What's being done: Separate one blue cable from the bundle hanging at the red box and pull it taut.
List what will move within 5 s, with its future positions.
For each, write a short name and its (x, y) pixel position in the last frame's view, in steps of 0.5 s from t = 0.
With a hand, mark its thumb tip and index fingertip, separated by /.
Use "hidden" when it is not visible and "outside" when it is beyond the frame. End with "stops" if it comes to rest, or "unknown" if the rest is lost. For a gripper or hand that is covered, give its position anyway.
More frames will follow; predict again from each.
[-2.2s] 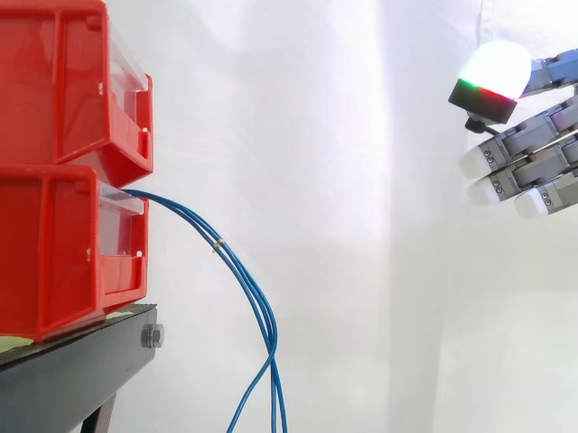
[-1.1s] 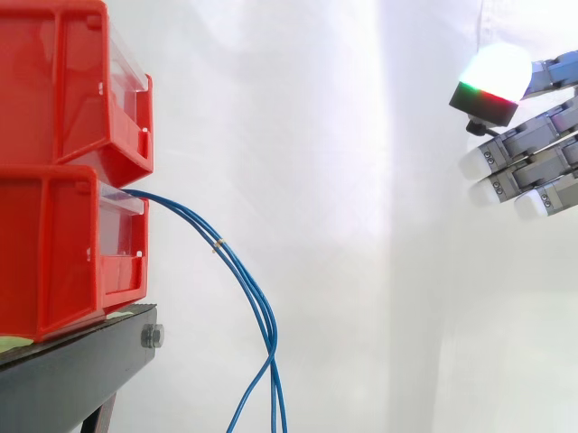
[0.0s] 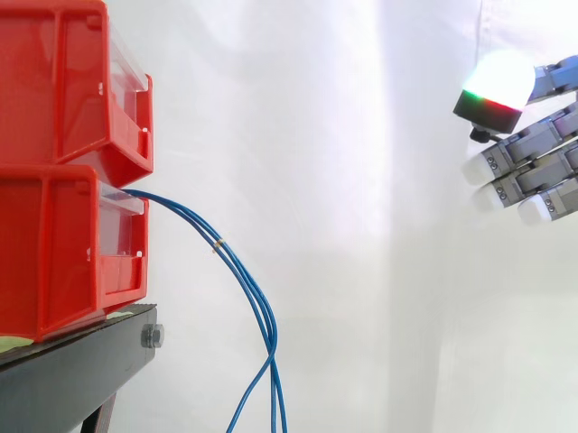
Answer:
five-fingered robot hand: (576, 0)/(485, 69) (573, 0)/(464, 72) (542, 16)/(424, 128) (484, 84)/(374, 180) (406, 144)/(307, 232) (364, 186)/(265, 273) (344, 200)/(239, 290) (324, 214)/(214, 306) (318, 207)/(199, 303) (305, 196)/(188, 281) (294, 228)/(190, 299)

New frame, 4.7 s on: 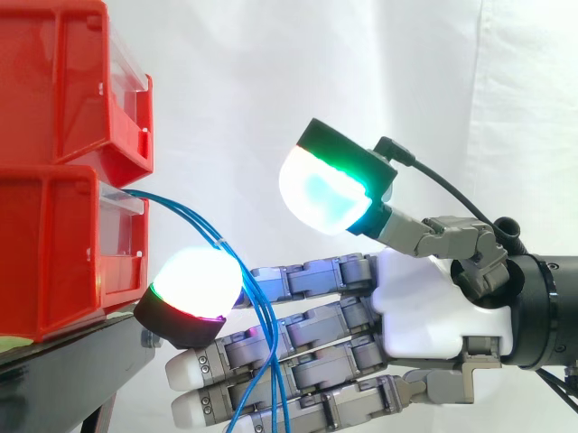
blue cable: (248, 276) (248, 276) (252, 274) (259, 273) (268, 270) (279, 264) (286, 257) (299, 242) (307, 235) (305, 238) (297, 265)
blue cable with yellow tie: (246, 279) (246, 279) (249, 276) (256, 272) (267, 270) (281, 268) (288, 260) (297, 243) (305, 235) (303, 238) (290, 261)
blue cable: (244, 281) (243, 281) (249, 279) (257, 276) (268, 273) (278, 267) (289, 263) (313, 260) (324, 255) (315, 250) (291, 264)
five-fingered robot hand: (295, 194)/(183, 270) (293, 251)/(194, 319) (292, 237)/(200, 301) (293, 223)/(211, 280) (291, 230)/(227, 280) (285, 235)/(242, 273) (279, 234)/(244, 256) (281, 208)/(245, 237) (283, 200)/(254, 231) (288, 211)/(260, 235) (314, 255)/(282, 294)

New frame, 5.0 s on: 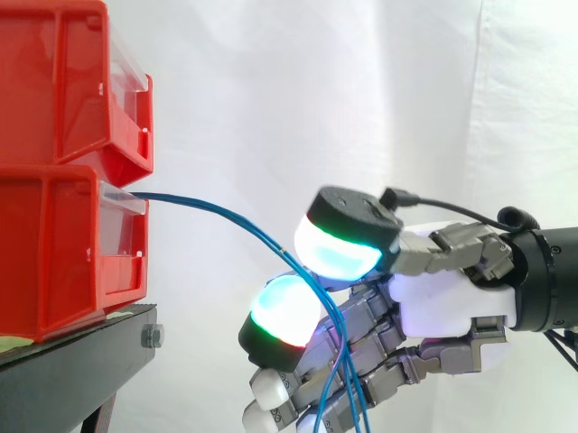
blue cable: (297, 265) (305, 252) (312, 252) (318, 252) (318, 242) (319, 235) (317, 233) (317, 235) (316, 235) (314, 236) (309, 247)
blue cable with yellow tie: (290, 261) (309, 255) (318, 256) (326, 257) (323, 246) (323, 241) (322, 239) (322, 241) (321, 241) (319, 242) (312, 251)
blue cable: (291, 264) (303, 253) (311, 254) (318, 254) (318, 245) (318, 238) (318, 238) (317, 239) (316, 240) (314, 240) (305, 248)
five-fingered robot hand: (314, 255)/(282, 294) (301, 232)/(276, 261) (300, 229)/(282, 259) (300, 226)/(287, 258) (301, 217)/(284, 246) (319, 223)/(281, 237) (294, 169)/(279, 236) (303, 203)/(280, 237) (296, 208)/(278, 237) (288, 204)/(275, 238) (296, 224)/(274, 249)

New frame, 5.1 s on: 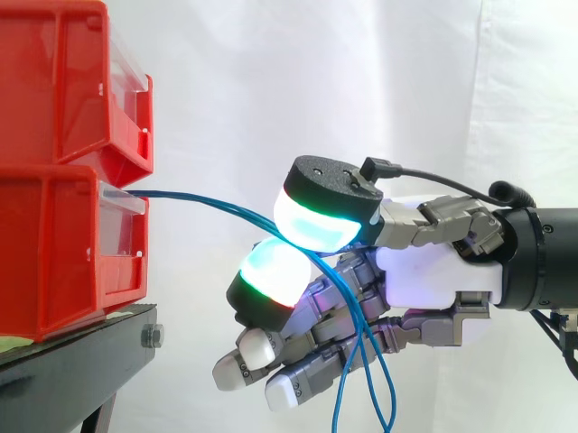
blue cable: (307, 251) (305, 249) (308, 246) (316, 242) (321, 237) (321, 236) (321, 236) (320, 234) (318, 237) (322, 241) (322, 241)
blue cable with yellow tie: (310, 254) (306, 253) (310, 252) (321, 246) (322, 242) (309, 243) (297, 243) (269, 261) (257, 268) stops
blue cable: (302, 251) (300, 250) (303, 247) (314, 243) (315, 243) (294, 257) (273, 271) (253, 278) (250, 281) stops
five-fingered robot hand: (298, 230)/(275, 253) (299, 218)/(273, 254) (292, 217)/(275, 250) (296, 215)/(281, 243) (298, 209)/(283, 238) (303, 205)/(282, 236) (308, 200)/(281, 234) (328, 253)/(280, 234) (306, 186)/(279, 235) (290, 206)/(280, 237) (293, 208)/(282, 237)

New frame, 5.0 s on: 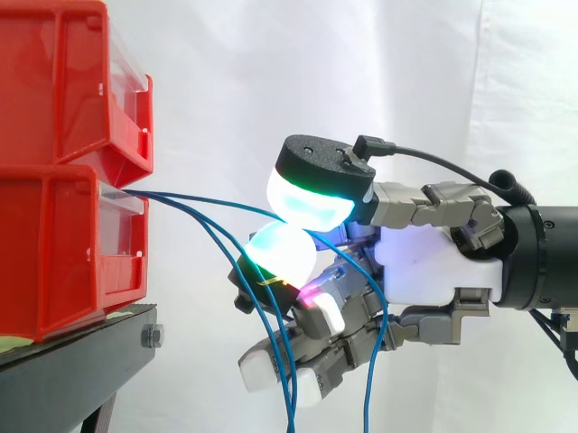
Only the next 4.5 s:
blue cable: (322, 241) (322, 244) (327, 240) (328, 239) (331, 250) (349, 263) (376, 226) (383, 206) stops
blue cable: (247, 282) (245, 283) (242, 284) (242, 284) (240, 285) (228, 287) (240, 284) stops
five-fingered robot hand: (293, 208)/(282, 237) (299, 216)/(289, 246) (310, 212)/(297, 244) (312, 212)/(298, 244) (313, 226)/(301, 254) (345, 245)/(333, 272) (389, 213)/(374, 241) (398, 192)/(381, 223) stops

